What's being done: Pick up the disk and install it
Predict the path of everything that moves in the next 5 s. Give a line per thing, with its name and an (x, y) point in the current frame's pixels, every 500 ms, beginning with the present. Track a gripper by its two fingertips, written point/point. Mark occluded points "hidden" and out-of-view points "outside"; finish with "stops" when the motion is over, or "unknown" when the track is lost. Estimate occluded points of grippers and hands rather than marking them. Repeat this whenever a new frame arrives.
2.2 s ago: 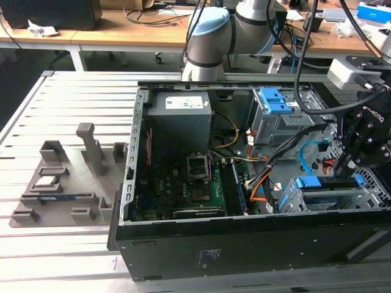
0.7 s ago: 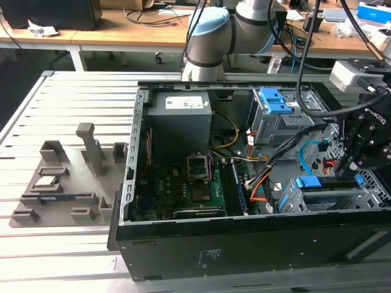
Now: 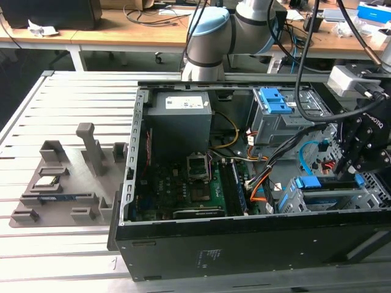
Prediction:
gripper: (340, 171)/(343, 175) (340, 167)/(346, 175) (346, 159)/(352, 167) (355, 154)/(355, 154) (360, 147)/(360, 147) (359, 147)/(360, 147) (359, 147)/(359, 147) (358, 145)/(360, 149) (349, 140)/(358, 151) (340, 143)/(348, 154) (333, 137)/(341, 147)

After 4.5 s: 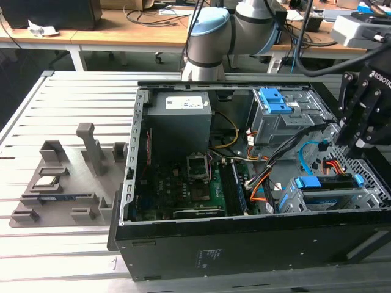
blue SATA cable: (311, 151) (311, 151) (311, 151) (311, 151) (311, 152) (312, 155) (313, 156) (314, 158) (315, 159) stops
gripper: (340, 143)/(348, 154) (333, 137)/(341, 147) (324, 139)/(332, 149) (319, 141)/(326, 152) (322, 145)/(323, 148) (325, 151)/(327, 154) (327, 157)/(329, 159) (331, 158)/(333, 161) (331, 164)/(333, 167) (332, 166)/(334, 169) (333, 169)/(335, 171)

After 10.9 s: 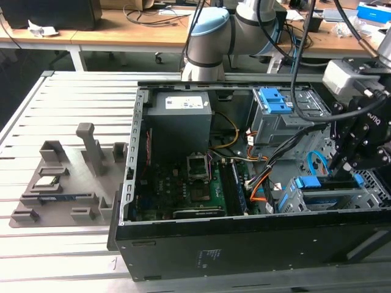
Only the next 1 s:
gripper: (333, 168)/(338, 174) (340, 154)/(344, 158) (345, 150)/(346, 150)

